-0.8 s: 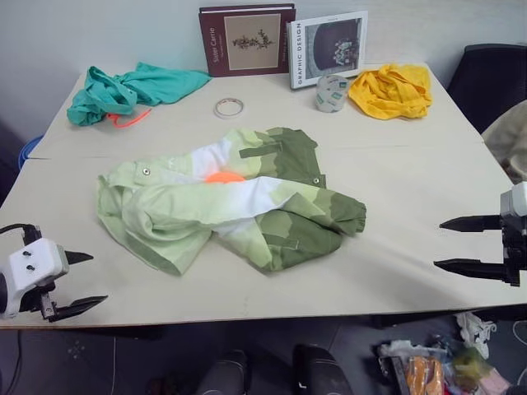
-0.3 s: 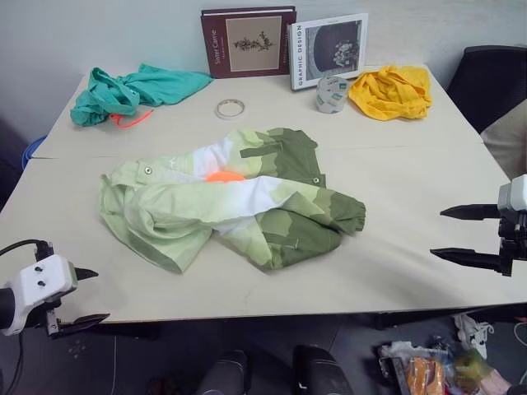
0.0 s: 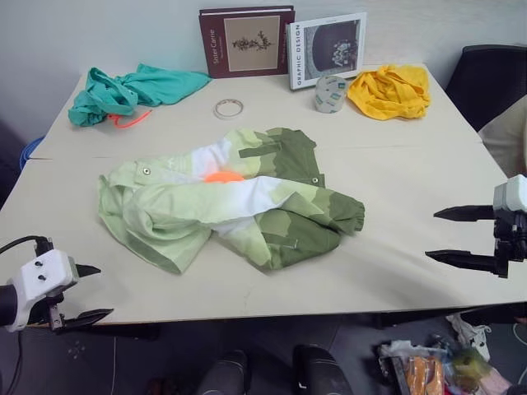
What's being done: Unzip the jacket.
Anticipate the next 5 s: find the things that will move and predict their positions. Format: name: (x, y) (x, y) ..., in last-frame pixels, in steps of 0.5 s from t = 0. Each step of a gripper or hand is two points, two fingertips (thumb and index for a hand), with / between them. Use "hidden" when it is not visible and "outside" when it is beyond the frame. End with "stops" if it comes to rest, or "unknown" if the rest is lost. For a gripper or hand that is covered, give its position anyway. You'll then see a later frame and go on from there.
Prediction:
green and white jacket: (232, 200) (232, 200) (232, 200) (238, 204) (244, 207) (243, 218) (241, 229) (234, 237) (228, 237) (240, 226) (256, 217)
orange plush carrot zipper pull: (225, 180) (225, 180) (225, 180) (239, 191) (254, 202) (253, 214) (248, 224) (240, 230) (234, 229) (253, 211) (273, 198)
left gripper: (114, 309)/(101, 271) (175, 258)/(152, 225) (183, 229)/(153, 216) (167, 239)/(151, 230) (151, 250)/(149, 245) (140, 250)/(138, 237) (132, 234)/(129, 210) (134, 230)/(131, 204) (141, 230)/(137, 219) (157, 205)/(154, 200) (177, 192)/(172, 185)
right gripper: (425, 253)/(433, 215) (358, 267)/(365, 224) (306, 261)/(318, 221) (338, 258)/(345, 235) (371, 254)/(373, 249) (352, 232)/(352, 218) (318, 201)/(316, 180) (281, 181)/(278, 162) (280, 185)/(277, 173) (305, 178)/(303, 171) (333, 172)/(331, 163)
human hand: outside outside outside outside outside outside outside (509, 288)/(512, 296) (496, 285)/(499, 293) (506, 286)/(508, 294) outside

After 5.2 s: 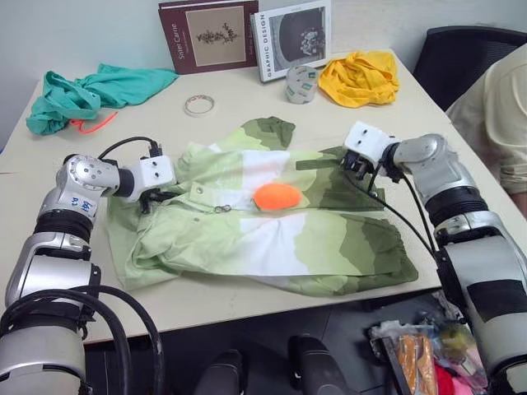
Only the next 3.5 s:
green and white jacket: (260, 216) (264, 213) (268, 211) (268, 211) (270, 212) (274, 213) (277, 214) (282, 216)
orange plush carrot zipper pull: (277, 197) (281, 196) (285, 195) (285, 195) (325, 195) (390, 195) (444, 193) (408, 197)
left gripper: (184, 195)/(177, 185) (190, 199)/(188, 174) (209, 232)/(213, 208) (215, 225)/(217, 202) (217, 220)/(218, 200) stops
right gripper: (341, 171)/(338, 160) (303, 183)/(312, 157) (274, 207)/(280, 183) (272, 201)/(279, 178) (313, 198)/(320, 179) (386, 197)/(392, 184) (442, 194)/(449, 184) (399, 198)/(408, 186)

